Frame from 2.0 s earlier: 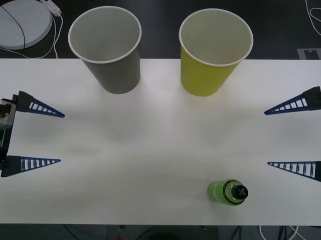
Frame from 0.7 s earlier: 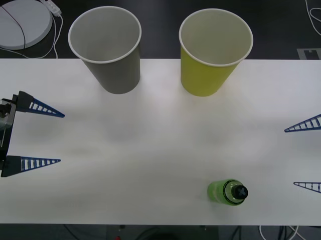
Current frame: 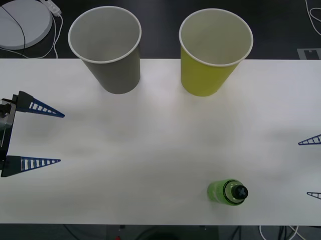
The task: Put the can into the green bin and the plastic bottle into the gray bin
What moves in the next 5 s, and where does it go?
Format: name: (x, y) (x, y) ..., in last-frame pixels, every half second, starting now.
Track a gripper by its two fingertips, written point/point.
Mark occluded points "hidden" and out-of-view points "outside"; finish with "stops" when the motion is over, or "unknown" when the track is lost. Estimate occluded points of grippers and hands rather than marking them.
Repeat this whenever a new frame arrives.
robot's right gripper: (309, 192)/(300, 146) (303, 202)/(297, 158) (283, 207)/(279, 165) (267, 208)/(265, 168) (253, 215)/(252, 175) (246, 212)/(247, 173) (236, 213)/(237, 173) (232, 211)/(232, 171) (228, 213)/(228, 172) (223, 214)/(223, 173) (219, 213)/(219, 174)

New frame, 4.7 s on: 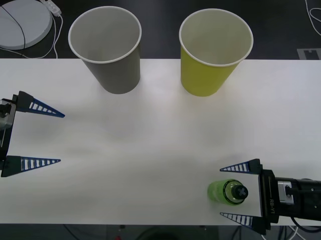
green plastic bottle with black cap: (227, 193) (227, 193) (228, 192) (231, 189) (239, 181) (244, 173) (245, 165) (244, 158) (241, 147) (237, 135) (236, 115)
robot's right gripper: (221, 214)/(221, 172) (219, 208)/(219, 178) (219, 197)/(219, 188) (222, 193)/(222, 184) (230, 184)/(230, 175) (234, 173)/(235, 164) (232, 164)/(233, 155) (228, 153)/(229, 145) (224, 143)/(226, 135) (218, 127)/(222, 120) (220, 108)/(224, 102)

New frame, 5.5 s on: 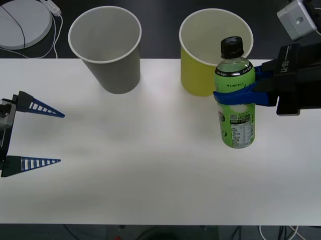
green plastic bottle with black cap: (235, 95) (217, 73) (196, 50) (171, 37) (145, 30) (125, 23) (114, 17) (102, 11) (96, 8) (93, 7) (94, 14)
robot's right gripper: (214, 90)/(217, 83) (196, 67)/(199, 61) (173, 46)/(176, 39) (147, 33)/(152, 27) (121, 23)/(127, 18) (104, 16)/(110, 11) (92, 8)/(100, 5) outside outside outside outside

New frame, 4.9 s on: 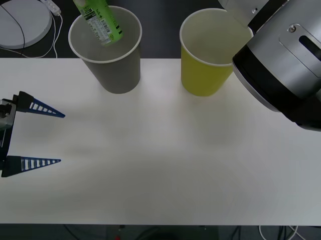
green plastic bottle with black cap: (91, 7) (103, 34) (109, 43) (107, 44) (103, 46) (101, 47) (105, 45) stops
robot's right gripper: outside (59, 2)/outside (58, 2)/outside (63, 5)/outside (76, 11)/outside (96, 22)/outside (116, 47)/(137, 14) (142, 78)/(156, 40) (168, 109)/(177, 68) (189, 133)/(195, 91) (208, 144)/(211, 103)

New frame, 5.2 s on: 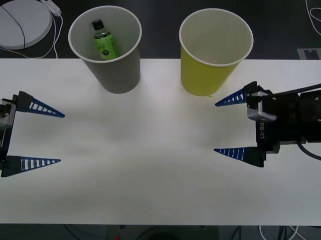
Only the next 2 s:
robot's right gripper: (215, 148)/(216, 107) (239, 159)/(234, 117) (250, 166)/(245, 123) (258, 174)/(251, 128) (259, 175)/(252, 129)

